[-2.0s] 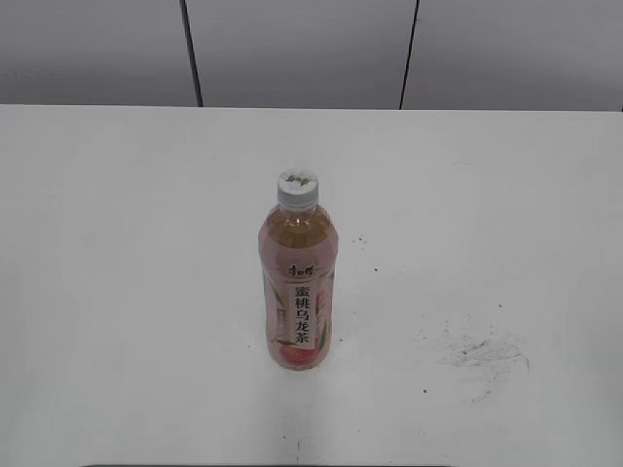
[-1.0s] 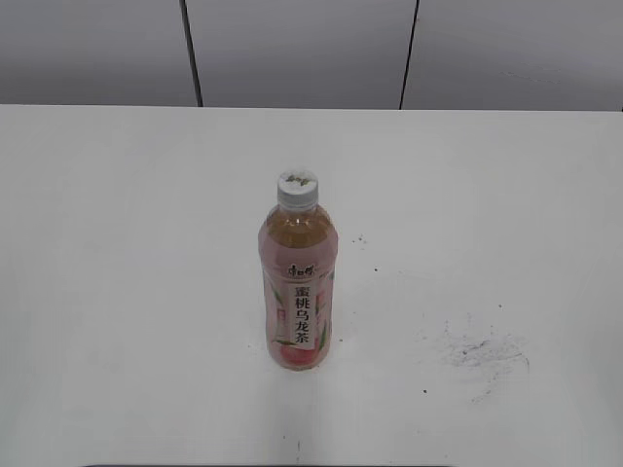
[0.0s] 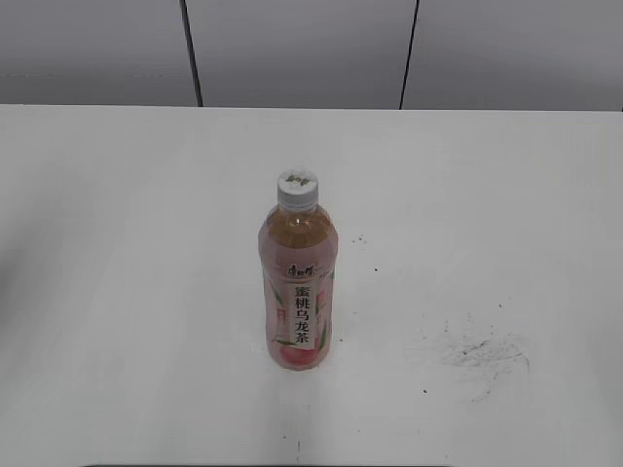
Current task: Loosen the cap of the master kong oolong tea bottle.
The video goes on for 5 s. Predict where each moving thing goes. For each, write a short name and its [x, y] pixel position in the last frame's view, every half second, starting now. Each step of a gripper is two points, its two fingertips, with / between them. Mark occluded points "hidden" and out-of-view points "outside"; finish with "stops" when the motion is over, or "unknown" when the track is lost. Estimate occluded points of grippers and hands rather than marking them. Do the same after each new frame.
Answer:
robot's left gripper: outside outside [100, 112]/[120, 119] [191, 147]/[209, 172] [225, 210]/[233, 263] [260, 203]/[272, 251] [273, 190]/[292, 234] [285, 206]/[305, 250] [306, 227]/[325, 269] [330, 225]/[351, 268] [333, 230]/[348, 263]

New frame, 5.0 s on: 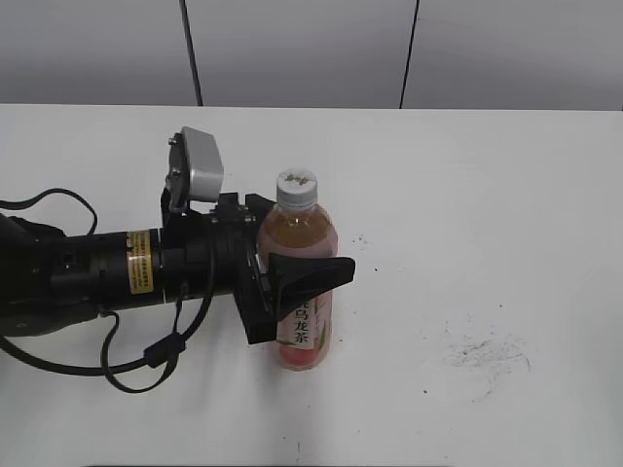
robot's right gripper: outside outside outside outside [403, 86]/[439, 71] [274, 158]/[314, 141] [278, 188]/[317, 171] [277, 199]/[315, 182] [282, 197]/[310, 183] [290, 202]/[298, 176] [307, 198]/[278, 177]

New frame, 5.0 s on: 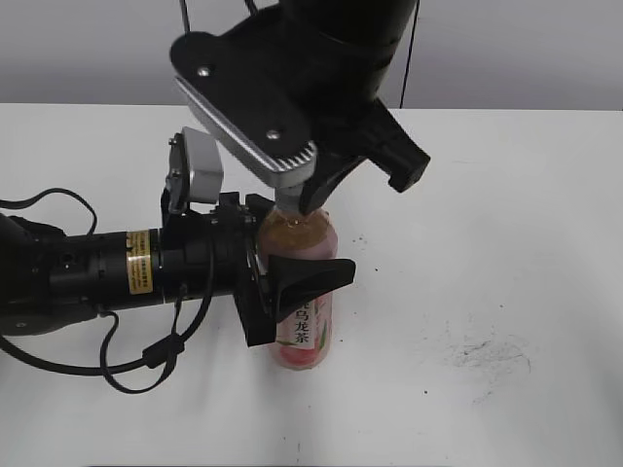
robot's left gripper: [334, 231]/[349, 266] [336, 236]/[350, 271] [337, 238]/[351, 274] [338, 237]/[351, 274] [337, 236]/[351, 272] [337, 236]/[351, 273] [338, 237]/[351, 274] [338, 239]/[351, 276] stops
robot's right gripper: [307, 198]/[278, 177] [309, 191]/[272, 185] [317, 196]/[274, 176] [303, 205]/[290, 145] [266, 184]/[302, 147] [286, 203]/[323, 179] [289, 211]/[313, 193] [296, 213]/[303, 186] [313, 208]/[286, 184] [316, 200]/[280, 188] [321, 210]/[285, 166]

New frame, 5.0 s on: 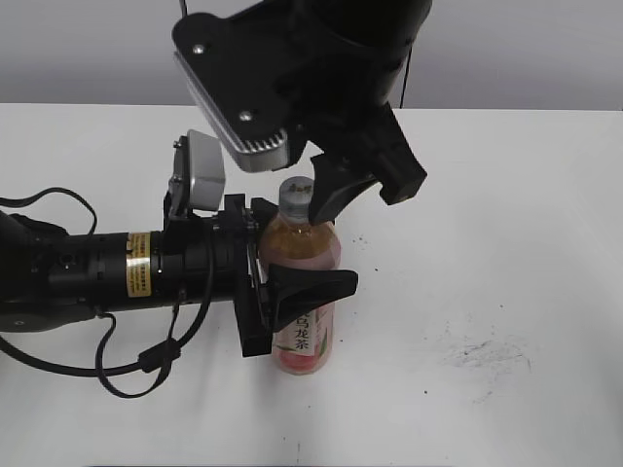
robot's right gripper: [321, 210]/[285, 166] [281, 189]/[299, 145] [282, 199]/[324, 172] [277, 204]/[314, 183] [286, 207]/[308, 188] [300, 212]/[293, 183] [314, 205]/[278, 191] [314, 207]/[277, 188] [299, 201]/[293, 158] [278, 185]/[321, 166] [279, 212]/[326, 199]

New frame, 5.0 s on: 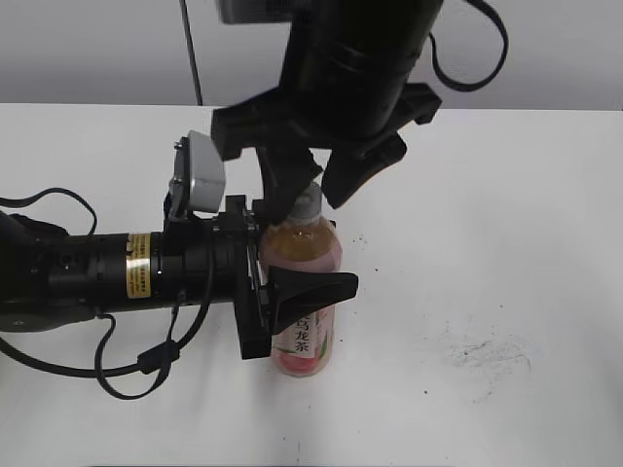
robot's right gripper: [279, 212]/[326, 199] [287, 216]/[320, 205] [296, 221]/[310, 197] [315, 209]/[286, 186] [317, 197]/[279, 191] [317, 192]/[279, 187] [293, 207]/[243, 156] [298, 181]/[329, 137] [261, 163]/[308, 144] [271, 204]/[317, 185] [281, 211]/[308, 195]

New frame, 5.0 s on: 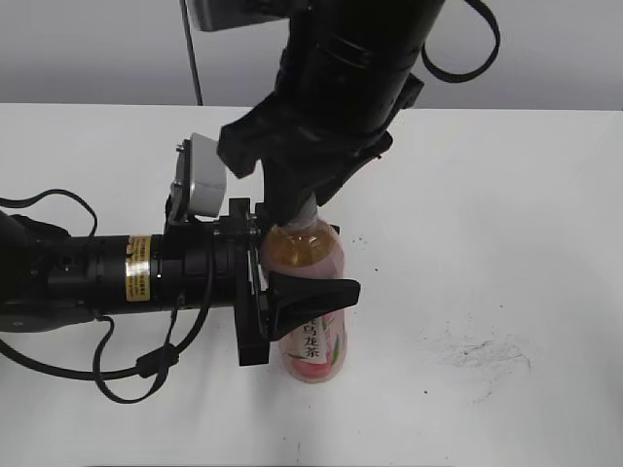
white bottle cap: [296, 203] [296, 204] [295, 204] [297, 202] [299, 198] [306, 184] [395, 148] [476, 215] [475, 275] [472, 306] [473, 323]
robot's right gripper: [281, 210]/[308, 195] [295, 216]/[296, 188] [312, 208]/[277, 190] [313, 198]/[276, 194] [313, 192]/[277, 192] [321, 175]/[285, 174] [417, 146]/[386, 128] [492, 226]/[476, 204] [462, 289]/[470, 273] [458, 300]/[473, 287] [465, 328]/[481, 314]

